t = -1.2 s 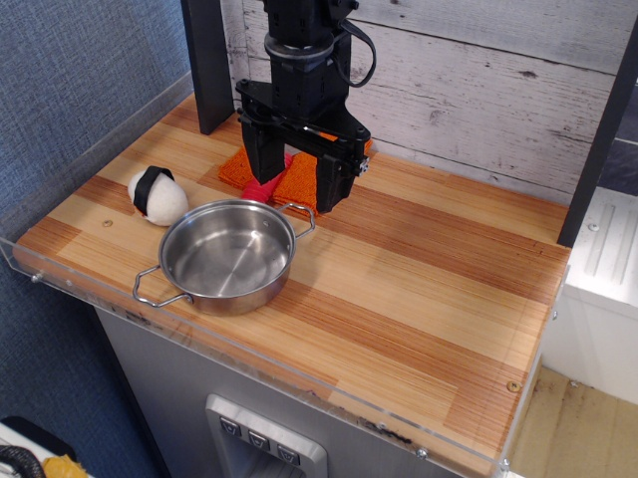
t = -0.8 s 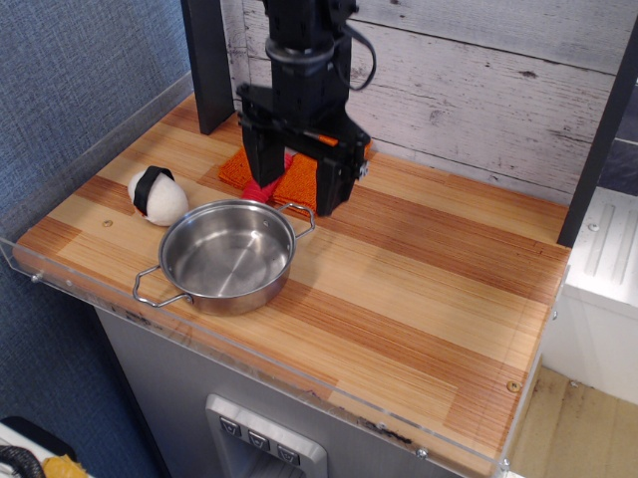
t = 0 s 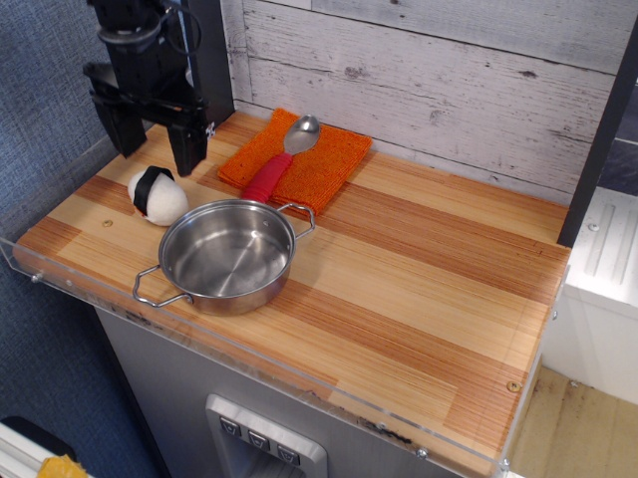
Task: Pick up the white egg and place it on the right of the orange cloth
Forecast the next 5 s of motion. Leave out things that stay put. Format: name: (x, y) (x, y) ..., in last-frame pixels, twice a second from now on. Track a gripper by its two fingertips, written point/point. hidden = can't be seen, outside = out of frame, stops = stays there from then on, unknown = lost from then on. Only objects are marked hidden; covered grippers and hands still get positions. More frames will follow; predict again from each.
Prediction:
white egg with black band: (158, 196) (156, 196) (146, 194) (140, 194) (139, 173) (213, 167) (337, 191) (445, 211) (463, 221) (442, 221) (438, 221)
black gripper: (130, 154)/(186, 174) (113, 170)/(167, 187) (121, 184)/(172, 201) (125, 190)/(170, 206) (126, 171)/(169, 186) (196, 163)/(242, 180) (317, 187)/(363, 202) (425, 210)/(468, 221) (436, 222)/(491, 235) (407, 187)/(477, 199) (327, 200)/(401, 218)

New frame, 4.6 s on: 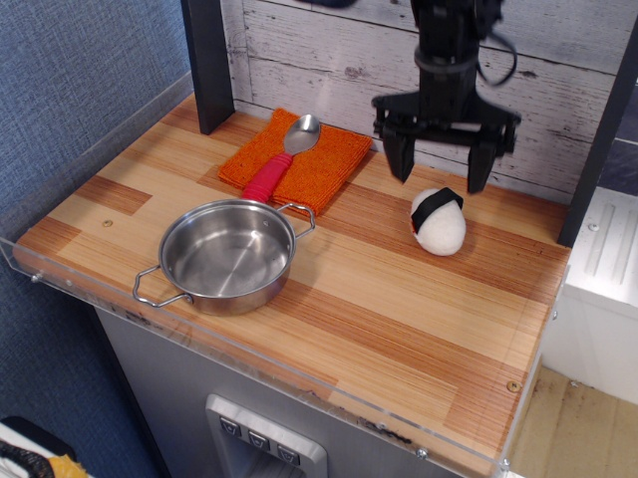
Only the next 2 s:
black gripper: (402, 180)/(475, 192) (308, 205)/(382, 224) (252, 213)/(325, 235) (259, 195)/(331, 216) (287, 178)/(360, 204)

